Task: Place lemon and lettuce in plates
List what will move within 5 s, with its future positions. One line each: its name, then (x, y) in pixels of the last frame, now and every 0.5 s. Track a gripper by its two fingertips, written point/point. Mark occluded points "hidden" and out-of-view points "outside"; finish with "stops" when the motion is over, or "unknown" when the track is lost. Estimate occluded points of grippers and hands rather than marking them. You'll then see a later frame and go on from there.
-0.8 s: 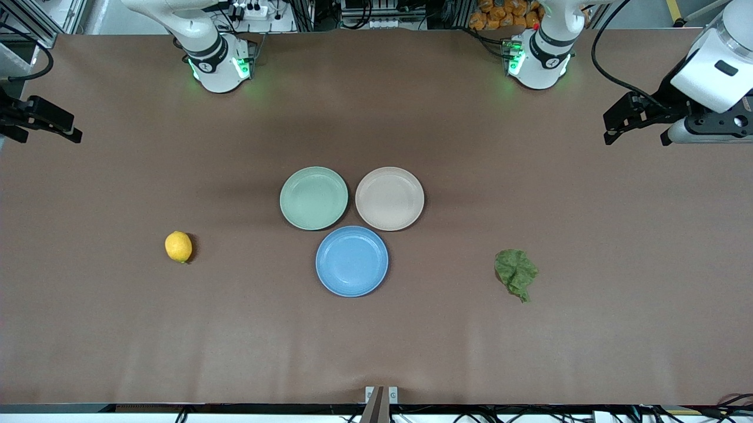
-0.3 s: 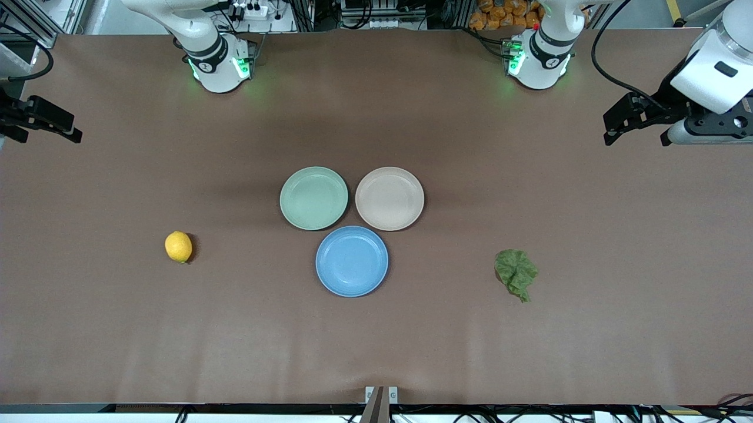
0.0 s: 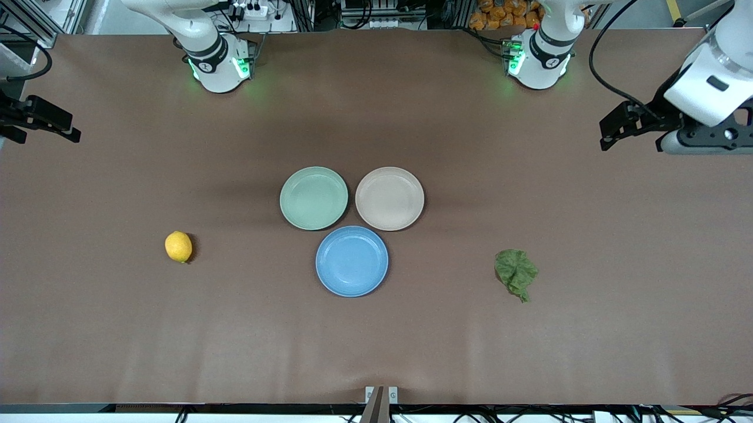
yellow lemon: (179, 247) (179, 247) (179, 247) (179, 247) (179, 247) (179, 247) (179, 247) (189, 251) (214, 255) (279, 255) (338, 253)
robot's left gripper: (604, 148)/(654, 148) (588, 183)/(635, 183) (572, 215)/(614, 215) (536, 247)/(572, 247) (517, 251)/(551, 255) (507, 256)/(540, 263) (502, 266)/(534, 275) (503, 269)/(534, 280) (502, 267)/(531, 278) (511, 274)/(525, 279) (509, 275)/(511, 276)
robot's right gripper: (29, 139)/(78, 138) (38, 150)/(86, 148) (77, 182)/(119, 181) (105, 202)/(143, 201) (135, 232)/(169, 228) (151, 247)/(183, 243) (169, 251)/(195, 247) (178, 254)/(197, 252) (208, 259)/(228, 258) (283, 257)/(302, 257) (336, 254)/(355, 254)

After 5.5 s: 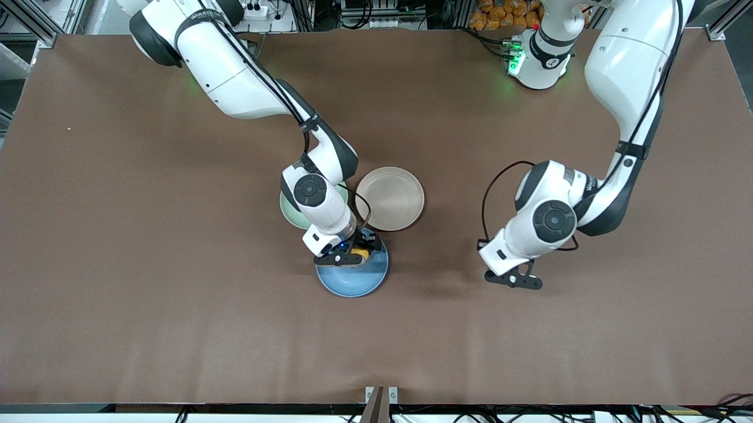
robot's left gripper: (493, 255)/(494, 255) (455, 222)/(456, 222) (421, 195)/(423, 195) (404, 184)/(405, 183) (389, 177)/(407, 177) (397, 202)/(429, 198) (443, 240)/(475, 229) (470, 251)/(503, 240) (507, 236)/(542, 228) (536, 197)/(574, 194) (564, 192)/(605, 187)
robot's right gripper: (353, 254)/(371, 253) (340, 261)/(364, 261) (335, 263)/(365, 264) (326, 257)/(358, 260) (269, 261)/(305, 260) (206, 239)/(244, 233) (149, 203)/(188, 196) (96, 187)/(139, 181) (62, 170)/(107, 166) (31, 153)/(79, 150) (22, 150)/(73, 147)

